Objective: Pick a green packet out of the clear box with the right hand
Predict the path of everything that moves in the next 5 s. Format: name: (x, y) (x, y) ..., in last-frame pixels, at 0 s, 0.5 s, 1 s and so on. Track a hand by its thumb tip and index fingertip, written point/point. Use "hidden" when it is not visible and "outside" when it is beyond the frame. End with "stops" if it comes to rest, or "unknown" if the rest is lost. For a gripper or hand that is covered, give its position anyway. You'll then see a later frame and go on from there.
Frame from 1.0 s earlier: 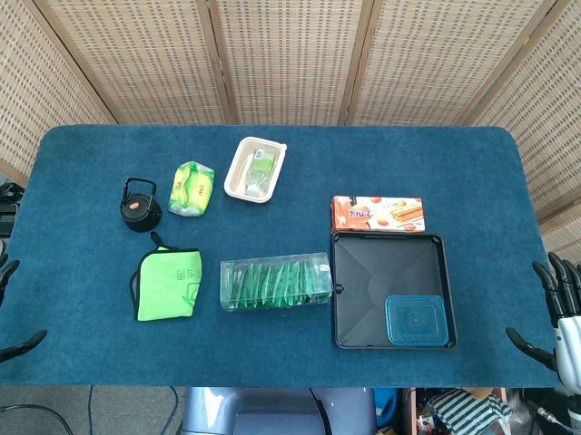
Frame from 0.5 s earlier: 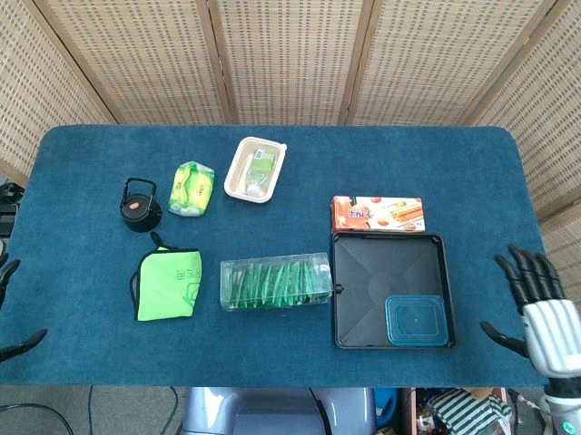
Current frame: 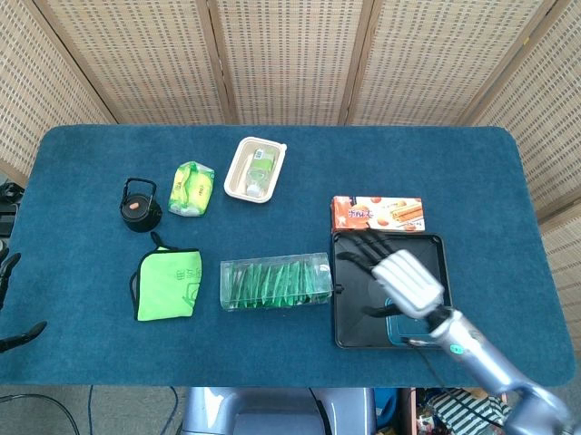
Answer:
clear plastic box with lid: (276, 282) (276, 282) (276, 282) (272, 279) (268, 275) (266, 269) (266, 266) (265, 259) stops
left robot hand: (46, 323)/(20, 254) (44, 320)/(15, 252) (45, 320)/(17, 252) (45, 320)/(18, 252) (43, 319)/(16, 251) (38, 315)/(3, 249) (36, 313)/(0, 247) (37, 313)/(0, 247) (39, 315)/(9, 247) stops
right robot hand: (363, 310)/(338, 256) (305, 304)/(279, 264) (302, 299)/(278, 263) (297, 287)/(277, 261) (289, 263)/(271, 237) (283, 247)/(269, 225) (282, 245)/(269, 224) (279, 240)/(253, 190) (276, 261)/(249, 230) (286, 281)/(267, 262) (286, 283)/(267, 267)

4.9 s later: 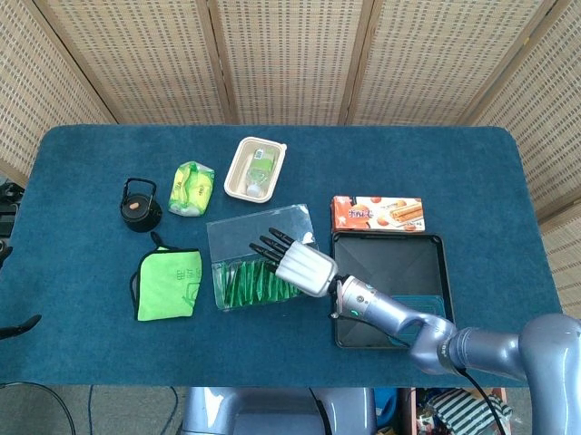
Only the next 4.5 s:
green packet: (286, 278) (286, 278) (286, 278) (286, 278) (285, 279) (284, 279) (282, 280) (292, 266) (350, 266) (386, 291)
right robot hand: (286, 283)/(266, 266) (288, 284)/(269, 269) (288, 285)/(272, 272) (287, 284)/(273, 273) (286, 284)/(272, 273) (285, 280)/(271, 270) (282, 273)/(270, 263) (300, 260)/(291, 251) (366, 263)/(357, 254) (399, 286)/(390, 278)

